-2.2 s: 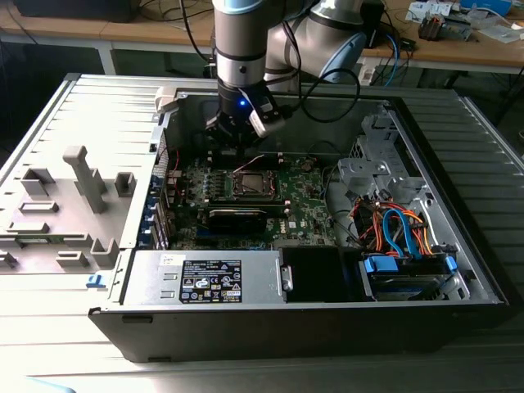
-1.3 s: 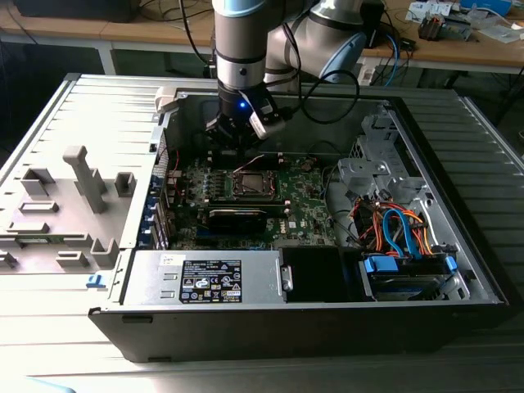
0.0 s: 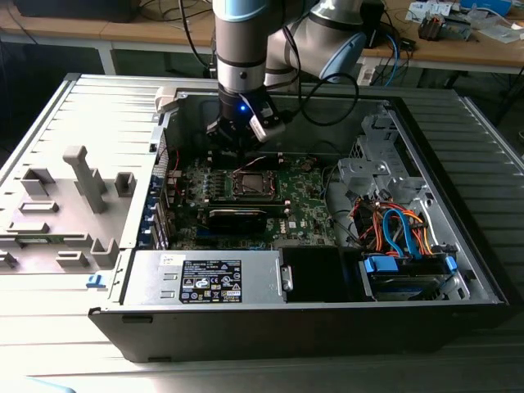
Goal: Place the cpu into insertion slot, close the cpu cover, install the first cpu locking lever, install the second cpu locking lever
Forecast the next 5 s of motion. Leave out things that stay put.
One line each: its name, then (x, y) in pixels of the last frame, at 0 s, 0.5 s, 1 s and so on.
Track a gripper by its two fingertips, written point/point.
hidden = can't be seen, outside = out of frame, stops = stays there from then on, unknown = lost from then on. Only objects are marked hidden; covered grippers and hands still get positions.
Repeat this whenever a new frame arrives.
gripper: (241, 164)/(241, 164) (242, 165)/(242, 165) (243, 165)/(243, 165) (244, 166)/(244, 166) (245, 167)/(245, 167) (247, 168)/(247, 168) (250, 169)/(249, 169) (251, 169)/(251, 169) (253, 169)/(253, 169) (257, 170)/(256, 170) (258, 167)/(258, 167)

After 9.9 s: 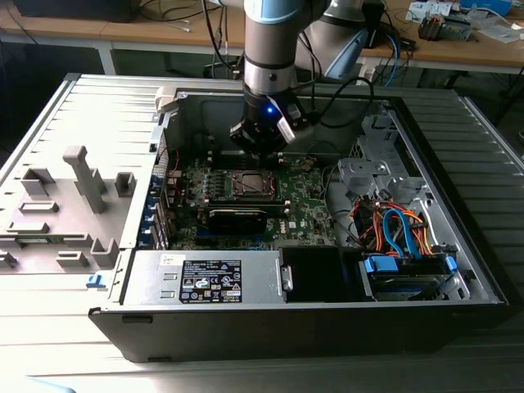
gripper: (262, 167)/(262, 167) (262, 171)/(262, 171) (263, 177)/(262, 177) (263, 173)/(263, 173) (264, 168)/(263, 168) (264, 172)/(264, 172) (265, 178)/(265, 178) (266, 183)/(265, 183) (265, 186)/(265, 186) (263, 184)/(263, 184) (258, 184)/(258, 184)

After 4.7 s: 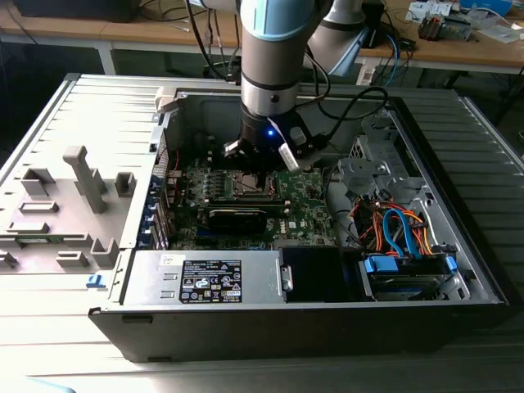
gripper: (261, 184)/(260, 184) (256, 185)/(256, 185) (252, 186)/(251, 186) (248, 187)/(247, 187) (245, 189)/(244, 189) (241, 193)/(241, 193) (238, 194)/(238, 194) (238, 195)/(237, 195) (235, 196)/(235, 196) stops

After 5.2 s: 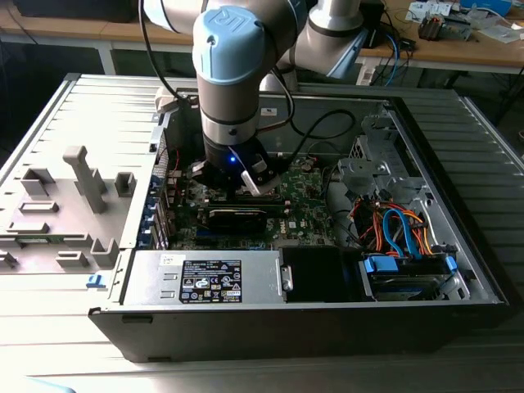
gripper: (232, 196)/(231, 196) (232, 195)/(231, 195) (231, 196)/(231, 196) (232, 196)/(232, 196) (236, 195)/(236, 195) (241, 191)/(241, 191) (246, 187)/(246, 187) (252, 184)/(252, 184) (255, 181)/(254, 181) stops

